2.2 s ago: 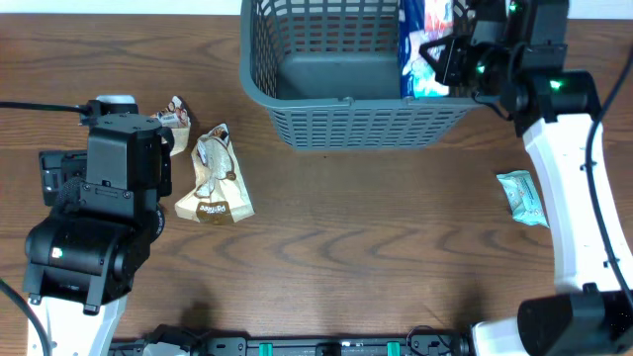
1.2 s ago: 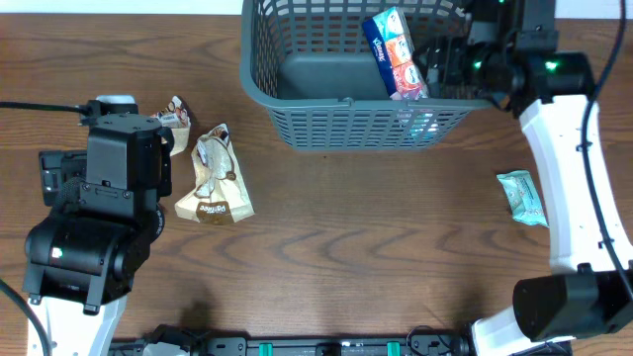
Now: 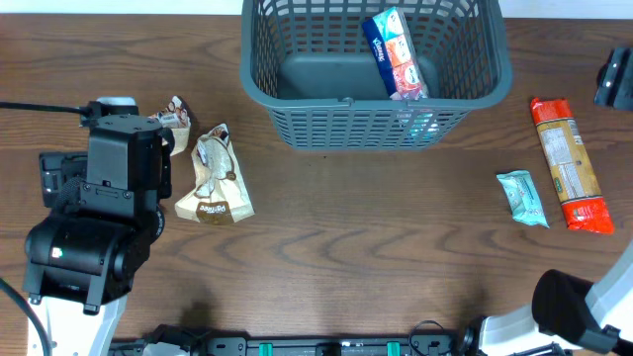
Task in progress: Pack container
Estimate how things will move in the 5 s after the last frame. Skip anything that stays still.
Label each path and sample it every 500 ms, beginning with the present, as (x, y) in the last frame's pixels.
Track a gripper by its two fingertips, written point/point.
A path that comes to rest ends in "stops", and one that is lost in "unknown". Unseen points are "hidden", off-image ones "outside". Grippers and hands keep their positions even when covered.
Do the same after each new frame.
robot's right gripper: (605, 70)/outside (574, 79)/outside (552, 98)/(604, 96) (542, 104)/(590, 102) (531, 126)/(576, 123) (528, 132)/(573, 134) (529, 130)/(574, 131) (541, 121)/(590, 119) (577, 142)/(629, 138) (550, 178)/(593, 177) (555, 187)/(601, 185)

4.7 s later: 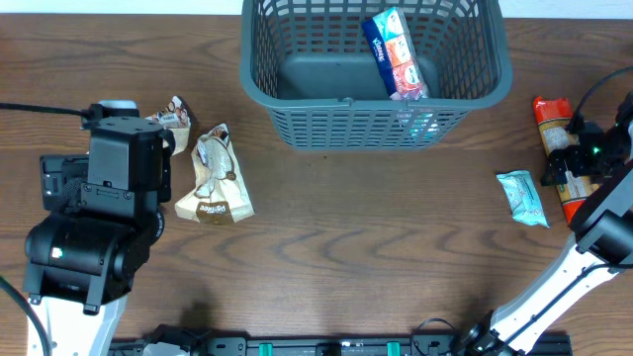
orange spaghetti packet: (569, 164) (568, 165) (571, 156) (578, 97) (588, 24) (510, 2) (409, 8) (378, 20) (377, 33) (376, 47) (354, 83)
robot's right gripper: (548, 182)/(592, 181) (555, 187)/(601, 185) (577, 179)/(579, 179) (556, 130)/(558, 130) (601, 10)/(604, 10) outside outside (380, 37)/(382, 36) (392, 56)/(393, 56) (389, 74)/(401, 67) (376, 73)/(411, 52)

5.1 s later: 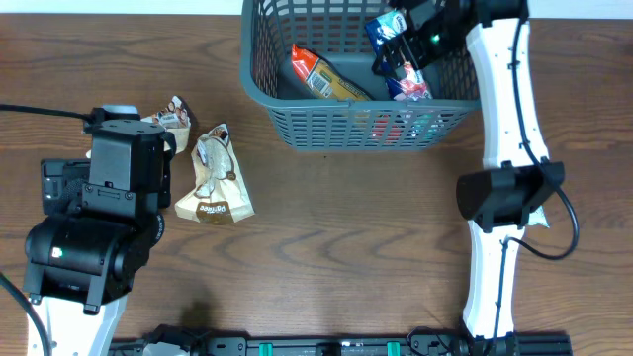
robot's right gripper: (378, 64)/(414, 41) (442, 36)/outside (527, 55)/(630, 19) (535, 84)/(621, 73) (499, 134)/(562, 116) (530, 147)/(590, 135) (534, 155)/(588, 140) (521, 184)/(570, 173) (518, 198)/(566, 193) (506, 203)/(553, 202) (505, 196)/(552, 197)

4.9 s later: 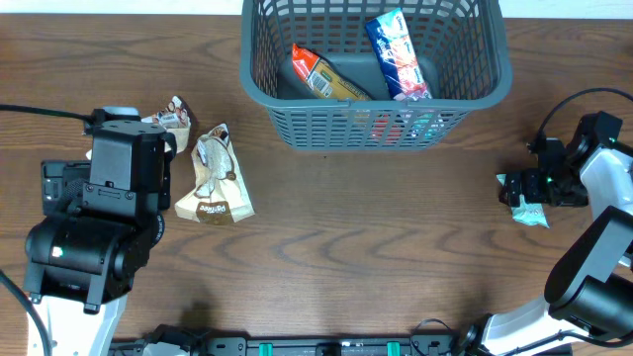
small teal packet: (522, 198) (522, 199) (521, 200) (521, 185) (595, 64) hidden (441, 20) (429, 47) (426, 95) stops
robot's right gripper: (505, 196)/(552, 197) (498, 210)/(543, 211) (515, 205)/(530, 206) (521, 197)/(522, 198) (600, 63)/(600, 63) outside (441, 25)/(442, 25) (435, 63)/(435, 63) (412, 77)/(448, 66) (405, 42)/(445, 27) outside

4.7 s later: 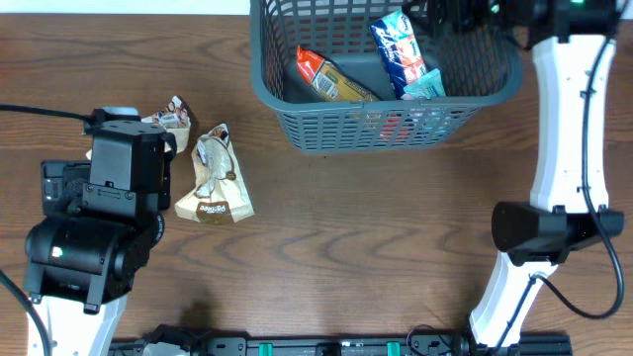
robot's left gripper: (66, 168)/(140, 167) (66, 168)/(140, 167) (86, 153)/(158, 155) (112, 138)/(172, 121) (162, 148)/(210, 127) (184, 154)/(229, 138) (190, 163)/(234, 150) (191, 159)/(234, 146) (189, 165)/(233, 153) (186, 174)/(230, 162) (187, 180)/(230, 169)
robot's right gripper: (408, 3)/outside outside outside outside outside outside outside outside outside stops

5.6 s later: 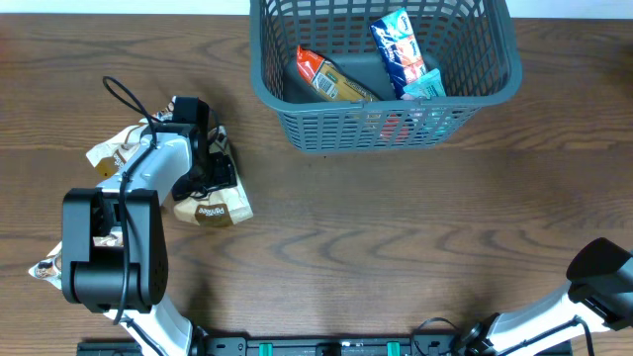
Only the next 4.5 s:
beige and brown pouch: (214, 178) (211, 175) (174, 96) (219, 58) (324, 43) (340, 47) (340, 50) (332, 67) (320, 85) (319, 87)
robot's left gripper: (195, 191)/(229, 183) (211, 186)/(212, 186) (169, 99)/(170, 99) (226, 20)/(227, 20) (327, 27)/(328, 27) (341, 30)/(342, 31) (335, 19)/(336, 19) (328, 58)/(329, 58) (314, 55)/(347, 62) (288, 8)/(328, 17)

